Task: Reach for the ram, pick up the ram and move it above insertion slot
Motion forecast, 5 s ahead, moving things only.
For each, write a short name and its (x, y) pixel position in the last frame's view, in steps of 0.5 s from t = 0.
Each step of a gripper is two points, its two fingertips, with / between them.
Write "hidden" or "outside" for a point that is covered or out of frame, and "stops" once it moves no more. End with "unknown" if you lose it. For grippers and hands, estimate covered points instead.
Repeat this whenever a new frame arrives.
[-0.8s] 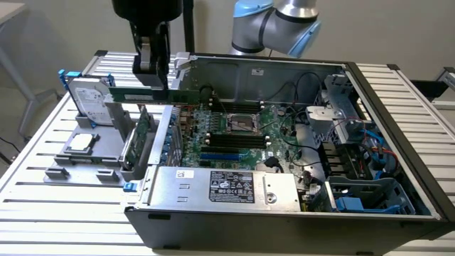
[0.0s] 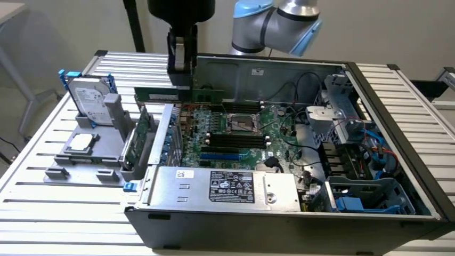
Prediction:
green RAM stick: (179, 95) (191, 93) (203, 90) (215, 88) (224, 86) (234, 84) (242, 83) (247, 84) (250, 85) stops
gripper: (190, 96)/(190, 97) (204, 94)/(204, 95) (216, 91)/(216, 92) (226, 87)/(226, 89) (235, 84)/(235, 86) (243, 82)/(244, 84) (250, 83)/(250, 85) (254, 85)/(254, 86) (257, 85)/(257, 87) stops

